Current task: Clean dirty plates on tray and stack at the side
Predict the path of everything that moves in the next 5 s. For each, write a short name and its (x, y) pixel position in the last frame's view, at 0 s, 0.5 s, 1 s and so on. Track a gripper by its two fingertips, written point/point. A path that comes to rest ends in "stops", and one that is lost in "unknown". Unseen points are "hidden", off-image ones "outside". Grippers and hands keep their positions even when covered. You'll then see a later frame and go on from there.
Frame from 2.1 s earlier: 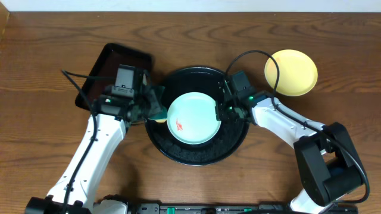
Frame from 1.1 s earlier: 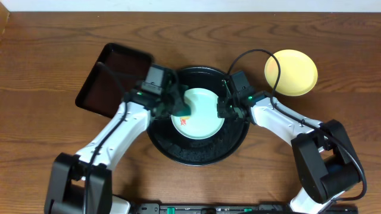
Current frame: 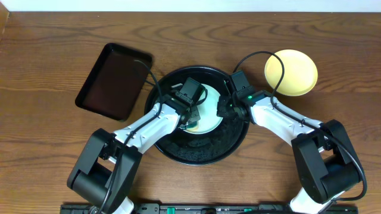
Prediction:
pale green plate: (198, 109) (198, 109) (198, 110) (198, 110) (197, 113) hidden hidden (222, 84) (221, 84) (233, 81) (268, 70)
green and yellow sponge: (191, 114) (192, 112) (192, 110) (192, 109) hidden hidden (149, 100) stops
robot's left gripper: (184, 117)/(185, 117) (163, 102)/(165, 102) (188, 99)/(189, 99) (183, 110)/(185, 109) (149, 103)/(151, 102) (137, 92)/(139, 91) (142, 97)/(144, 96) stops
robot's right gripper: (224, 109)/(224, 109) (225, 111)/(225, 111) (225, 111)/(225, 111) (225, 111)/(225, 111) (223, 113)/(223, 113) (227, 95)/(227, 95) (236, 77)/(236, 77) (232, 77)/(232, 77) (234, 70)/(234, 70) (245, 74)/(245, 74) (316, 69)/(316, 69)

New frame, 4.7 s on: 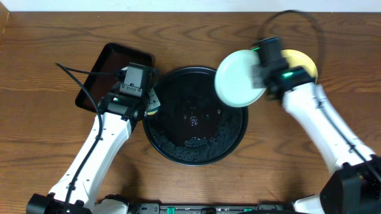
pale green plate: (242, 78) (286, 64) (305, 61) (291, 73) stops
green and yellow sponge: (149, 100) (149, 100) (150, 99) (144, 93) (122, 85) (114, 87) stops
robot's left gripper: (142, 98)/(144, 97) (142, 98)/(144, 97) (142, 98)/(144, 97) (141, 89)/(143, 88) (114, 85)/(116, 84) (102, 90)/(121, 79) (113, 107)/(130, 92) stops
robot's right gripper: (269, 71)/(269, 71) (344, 67)/(344, 67) (320, 68)/(322, 69) (294, 68)/(317, 83) (249, 79)/(278, 85) (219, 90)/(249, 89) (218, 101)/(249, 96) (226, 118)/(260, 109) (234, 131)/(268, 122) (234, 131)/(268, 122) (237, 119)/(271, 113)

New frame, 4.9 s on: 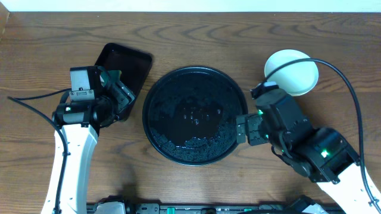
robot's right gripper: (236, 120)/(270, 113) (250, 128)/(279, 126) (258, 131)/(283, 127) (264, 127)/(289, 121) (268, 124)/(295, 119) (276, 123)/(307, 120) (288, 120)/(321, 122) stops

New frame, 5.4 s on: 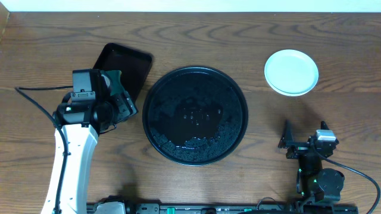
robot's left gripper: (112, 115)/(134, 105) (120, 108)/(144, 108) (120, 110)/(144, 114) (113, 112)/(138, 114) (112, 114)/(138, 117) (109, 113)/(136, 116) (107, 121)/(133, 122) (104, 122)/(129, 121) stops

